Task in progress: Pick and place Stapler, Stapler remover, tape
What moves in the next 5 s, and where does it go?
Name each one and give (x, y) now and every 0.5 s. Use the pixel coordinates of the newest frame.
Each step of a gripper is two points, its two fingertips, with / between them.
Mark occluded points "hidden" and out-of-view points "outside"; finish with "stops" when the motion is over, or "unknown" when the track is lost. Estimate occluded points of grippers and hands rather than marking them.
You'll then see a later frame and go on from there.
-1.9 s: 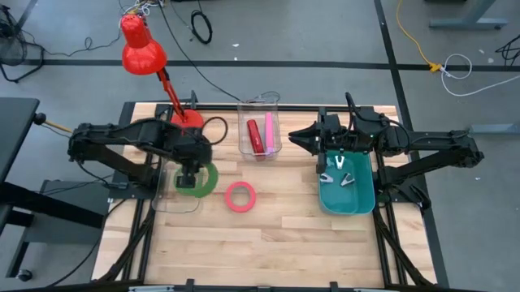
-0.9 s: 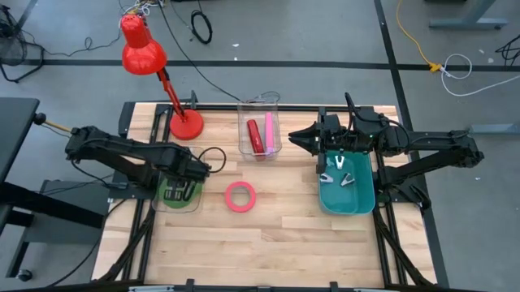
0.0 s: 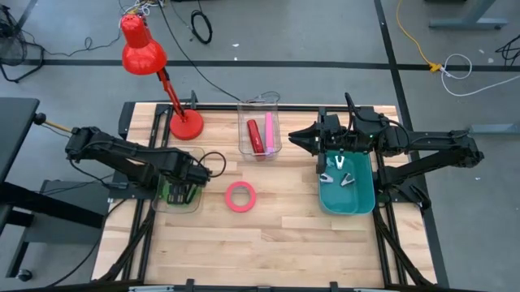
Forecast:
pink tape roll: (240, 196) (240, 196) (240, 196) (240, 196) (240, 196) (240, 196) (240, 196) (240, 196) (239, 195) (240, 189) (230, 181)
robot's left gripper: (182, 178)/(181, 187) (193, 175)/(191, 187) (226, 178)/(223, 192) (237, 195)/(232, 207) (241, 204)/(236, 216) (242, 204)/(238, 217) (240, 204)/(236, 217) (239, 207)/(237, 214) (238, 208)/(236, 213) (238, 201)/(236, 206) (234, 195)/(233, 200)
robot's right gripper: (288, 139)/(288, 135) (288, 139)/(288, 135) (288, 139)/(288, 135) (288, 139)/(288, 136) (292, 140)/(292, 136) (302, 144)/(302, 140) stops

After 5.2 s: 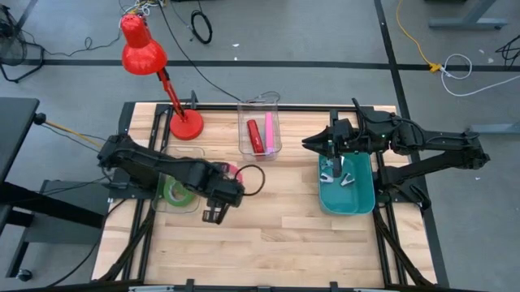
pink tape roll: (226, 178) (198, 169) (189, 161) (184, 163) (180, 171) (175, 183) (179, 191) (181, 195) stops
robot's left gripper: (224, 194)/(223, 200) (198, 184)/(198, 190) (192, 174)/(192, 180) (186, 176)/(186, 182) (180, 179)/(180, 185) (172, 196)/(170, 201) (175, 202)/(172, 208) (178, 198)/(173, 208) (184, 193)/(177, 208) (199, 168)/(199, 181) (203, 167)/(203, 169)

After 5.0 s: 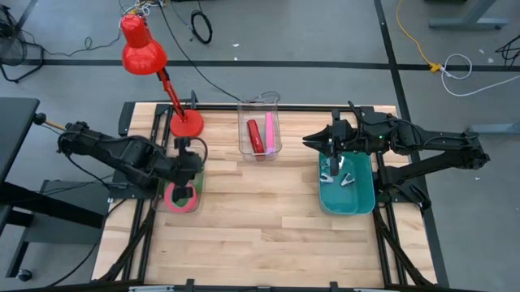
robot's left gripper: (203, 167)/(203, 169) (208, 172)/(208, 173) (232, 163)/(232, 163) (240, 173)/(240, 173) (235, 182)/(235, 182) (223, 183)/(223, 183) (217, 183)/(217, 183) (212, 183)/(212, 183) (208, 182)/(208, 182) (206, 179)/(206, 179) (204, 177)/(204, 177)

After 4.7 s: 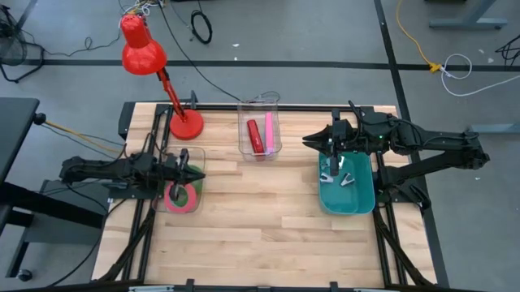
robot's right gripper: (302, 143)/(303, 139) (302, 143)/(303, 139) (302, 143)/(303, 139) (302, 143)/(303, 139) (302, 138)/(302, 134) (312, 139)/(312, 135) (321, 154)/(321, 150) (326, 158)/(326, 154) (326, 164)/(326, 161) (323, 174)/(323, 171) (324, 175)/(323, 171)

